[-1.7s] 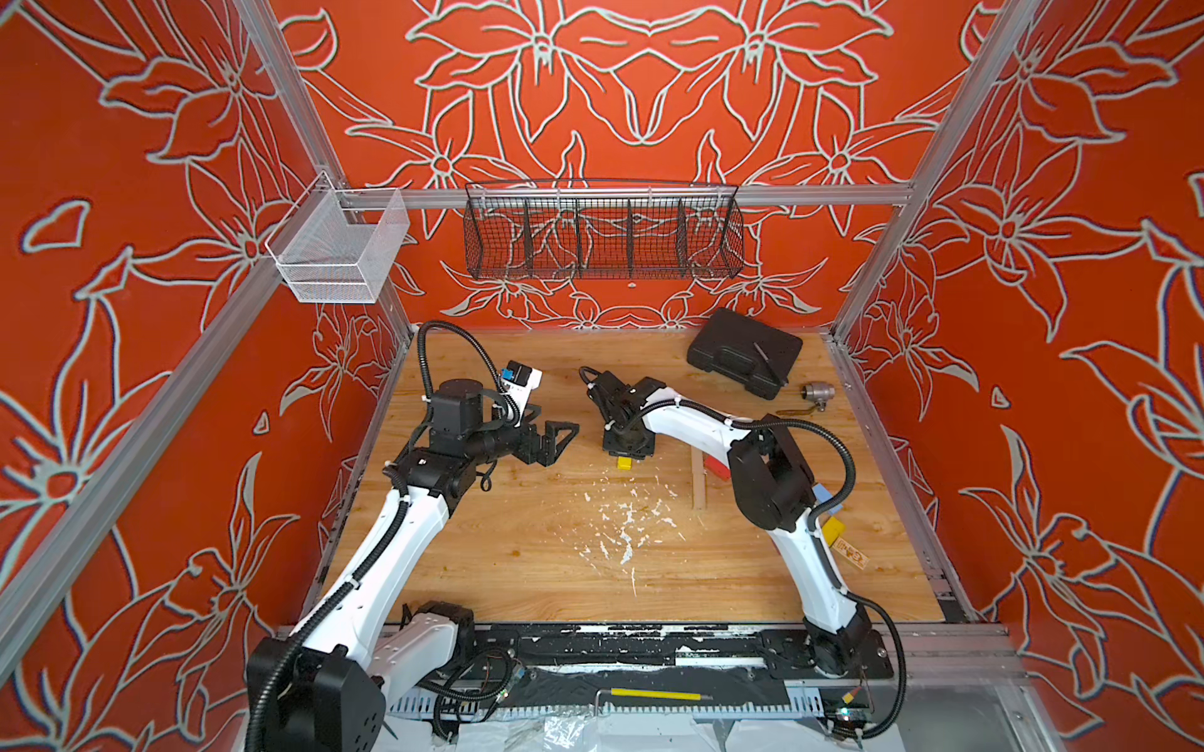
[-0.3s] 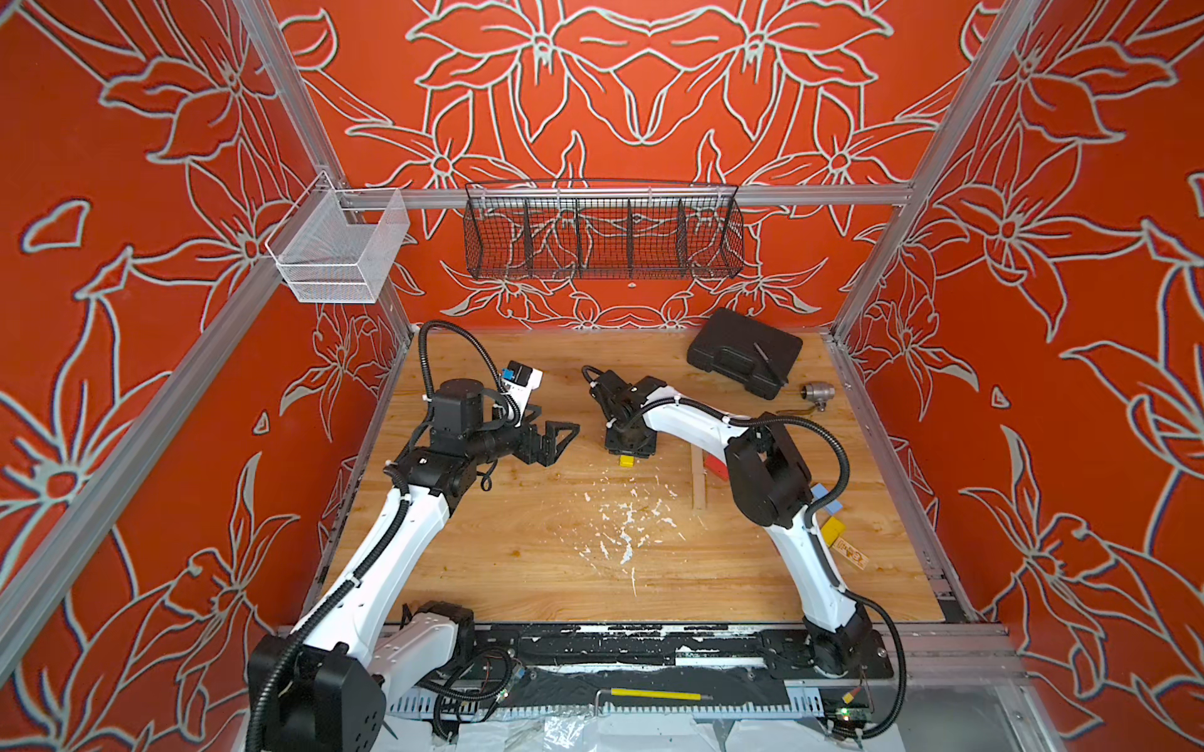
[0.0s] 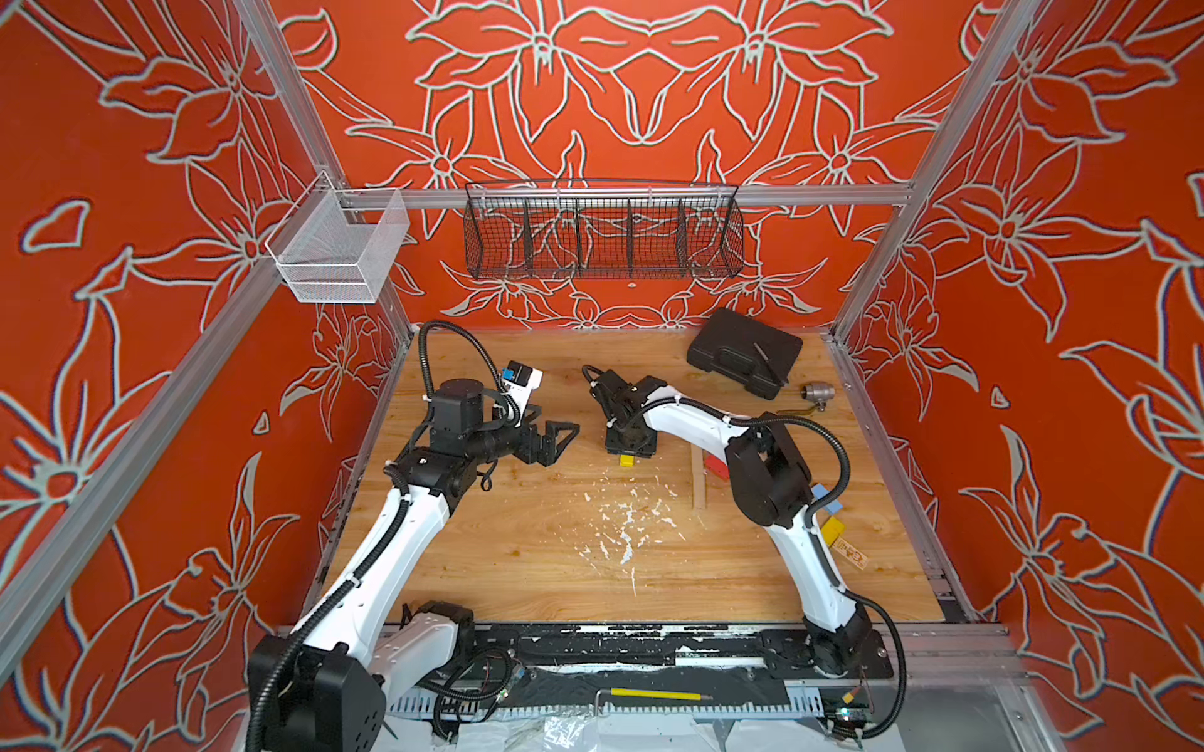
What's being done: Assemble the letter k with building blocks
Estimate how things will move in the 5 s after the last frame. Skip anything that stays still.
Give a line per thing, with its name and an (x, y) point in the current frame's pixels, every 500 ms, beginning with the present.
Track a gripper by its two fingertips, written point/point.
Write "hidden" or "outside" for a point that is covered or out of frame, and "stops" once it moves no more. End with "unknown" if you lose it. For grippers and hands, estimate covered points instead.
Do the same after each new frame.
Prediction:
magenta block: hidden (790, 541) (790, 541) (790, 541) (790, 541) (790, 541) (790, 541) (790, 541) (789, 540) (788, 538) (694, 496)
left gripper: (579, 429)/(542, 410) (579, 429)/(542, 410) (579, 429)/(542, 410) (579, 429)/(542, 410) (598, 439)/(561, 417) (628, 455)/(594, 430) (658, 472)/(626, 442) (688, 503)/(663, 465) (691, 514)/(668, 473) (687, 519)/(666, 478) (644, 489)/(615, 471)
right gripper: (615, 451)/(640, 453) (615, 449)/(641, 452) (615, 446)/(641, 450) (615, 446)/(641, 449) (649, 449)/(678, 456) (705, 456)/(739, 468) (762, 462)/(800, 479) (782, 506)/(818, 534) (783, 519)/(813, 547) (779, 525)/(801, 549) (685, 487)/(707, 502)

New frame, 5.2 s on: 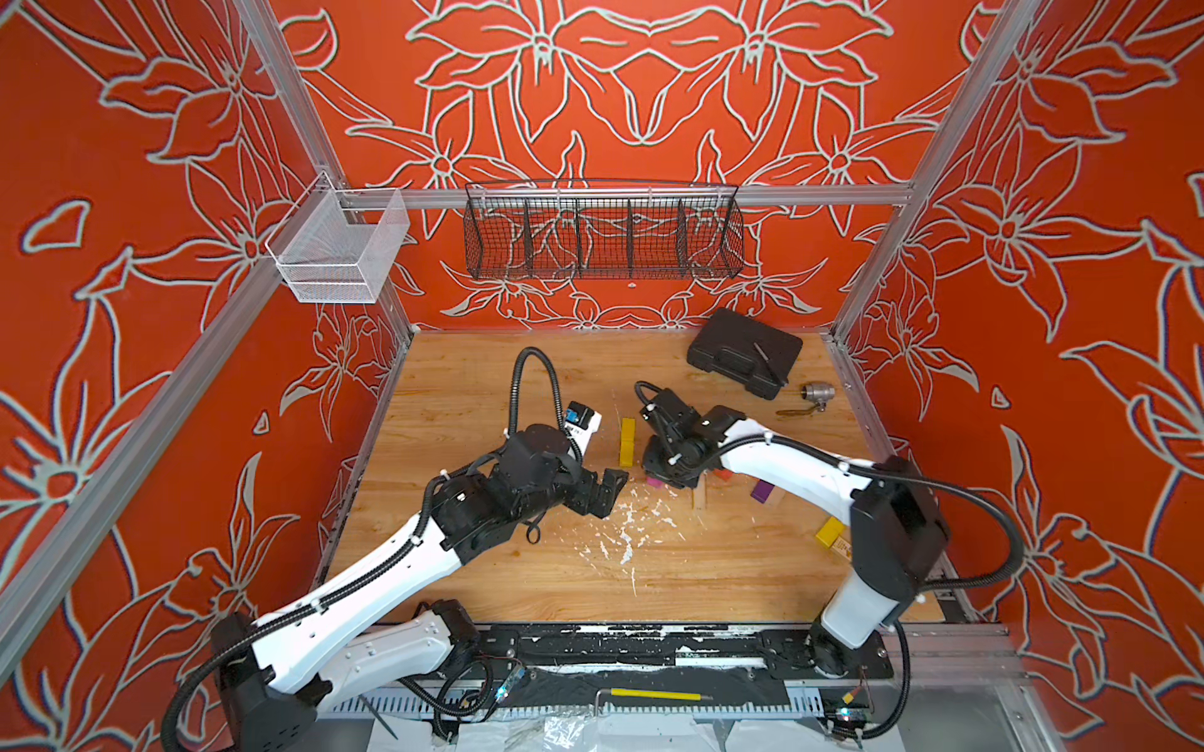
magenta block: (657, 479) (623, 489) (623, 489) (625, 487) stops
left gripper: (626, 478)/(595, 468) (579, 484)/(551, 486) (583, 488)/(559, 484) (613, 491)/(592, 480) (636, 491)/(602, 489) (640, 491)/(603, 487) (641, 488)/(606, 485) stops
right gripper: (647, 472)/(670, 483) (611, 484)/(636, 493) (634, 477)/(658, 488) (691, 465)/(712, 486) (706, 483)/(725, 517) (698, 498)/(724, 532) stops

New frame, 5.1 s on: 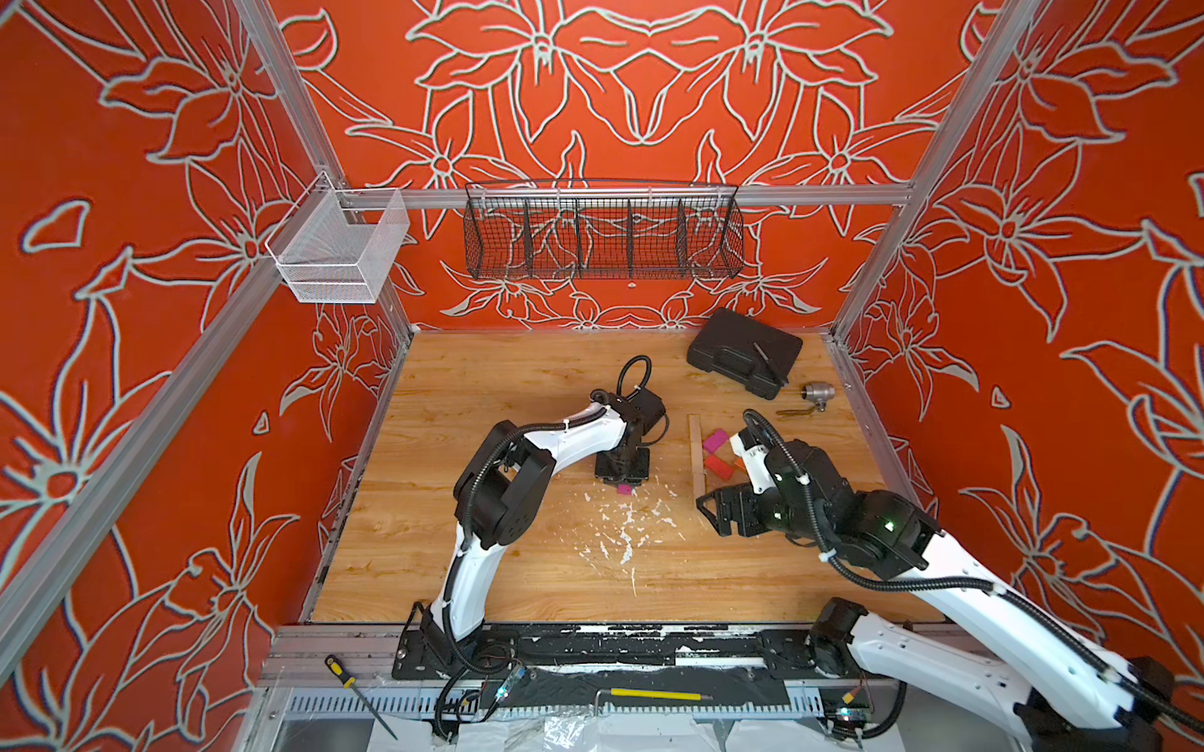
short plain wooden block: hidden hidden hidden hidden (779, 489) (779, 489) (780, 490) (781, 492) (785, 495) (780, 479) (726, 457)
left gripper: (640, 481)/(606, 479) (640, 481)/(606, 479) (641, 479)/(600, 478) (641, 488)/(608, 471) (645, 501)/(623, 468) (655, 514)/(633, 473) (657, 518)/(634, 474) (656, 519)/(634, 474) (654, 520)/(632, 475) (645, 508)/(623, 468) (628, 467)/(597, 441)
right gripper: (696, 500)/(722, 534) (696, 500)/(722, 534) (704, 494)/(726, 528) (728, 476)/(756, 499) (752, 462)/(788, 479) (770, 473)/(797, 492) (773, 478)/(797, 495) (774, 481)/(796, 497) (777, 486)/(798, 501) (772, 468)/(793, 483) (721, 447)/(739, 462)

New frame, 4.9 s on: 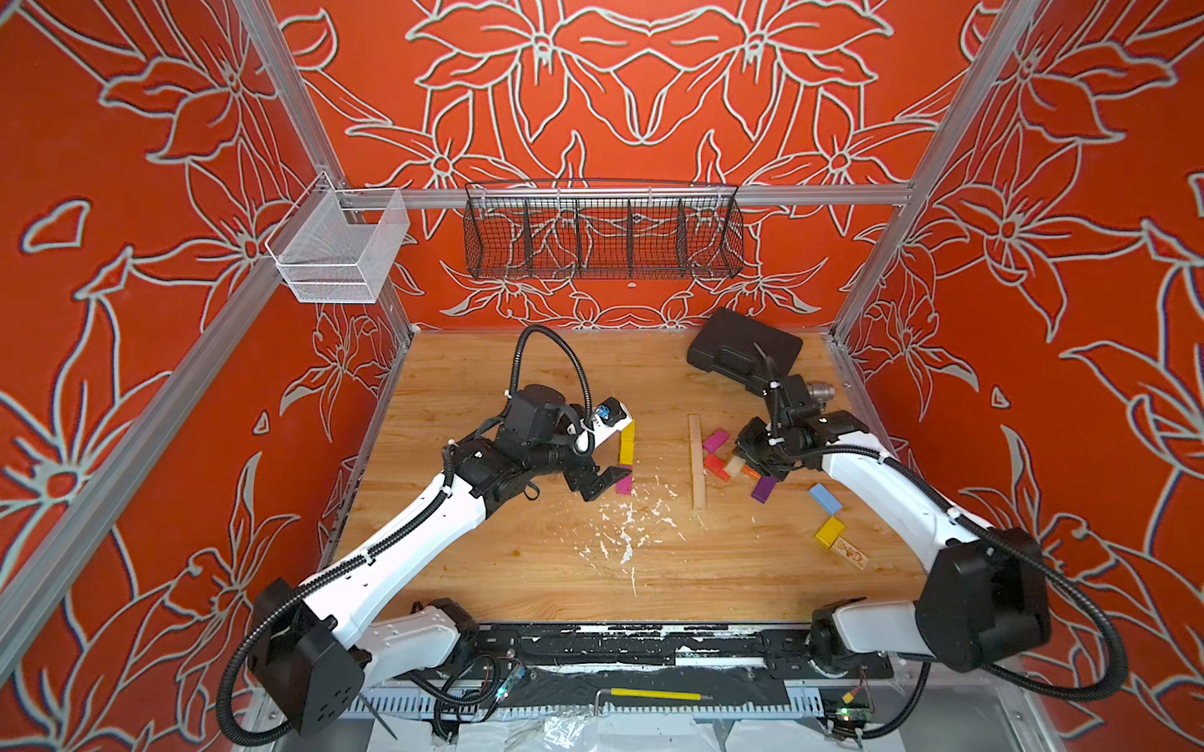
short plain wooden block: (737, 461) (681, 442) (665, 442) (658, 441) stops
left gripper: (630, 470)/(600, 444) (619, 455)/(585, 429) (619, 453)/(585, 428) (619, 452)/(584, 426) (617, 449)/(581, 422) (616, 446)/(579, 421) (615, 446)/(579, 421) (615, 446)/(578, 419) (615, 444)/(578, 419) (617, 445)/(578, 419) (627, 460)/(590, 430)
right gripper: (732, 451)/(751, 466) (677, 431)/(694, 446) (658, 429)/(676, 446) (651, 430)/(670, 445) (646, 428)/(664, 444) (643, 427)/(662, 444) (643, 427)/(662, 444) (642, 427)/(662, 444) (640, 425)/(664, 445) (649, 410)/(674, 437) (713, 428)/(731, 455)

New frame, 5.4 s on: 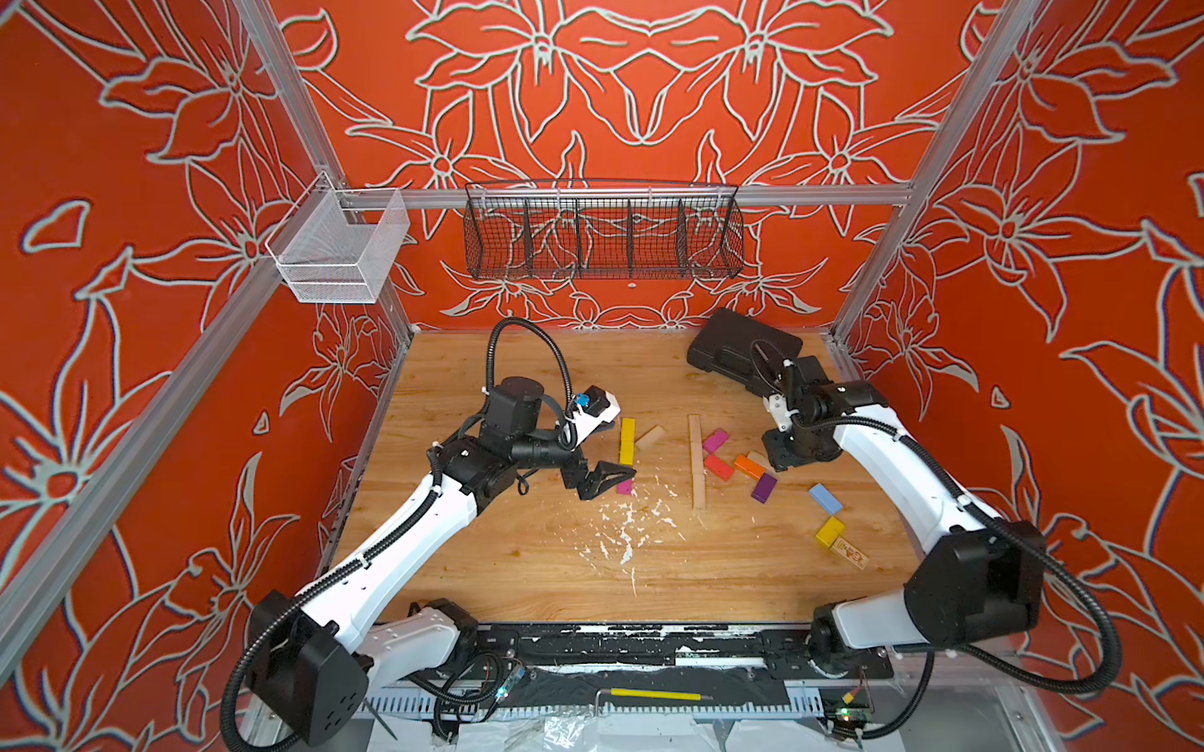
short plain wooden block: (766, 462) (766, 462) (766, 462) (765, 459) (762, 454) (760, 451) (772, 437) (728, 452) (681, 469) (660, 470) (653, 472)
right gripper: (766, 446)/(779, 470) (766, 449)/(774, 471) (764, 451)/(770, 472) (761, 448)/(767, 468) (758, 442)/(764, 463) (756, 438)/(762, 459) (765, 424)/(772, 445) (719, 440)/(733, 460) (669, 458)/(690, 478) (649, 461)/(669, 480) (643, 464)/(662, 483)

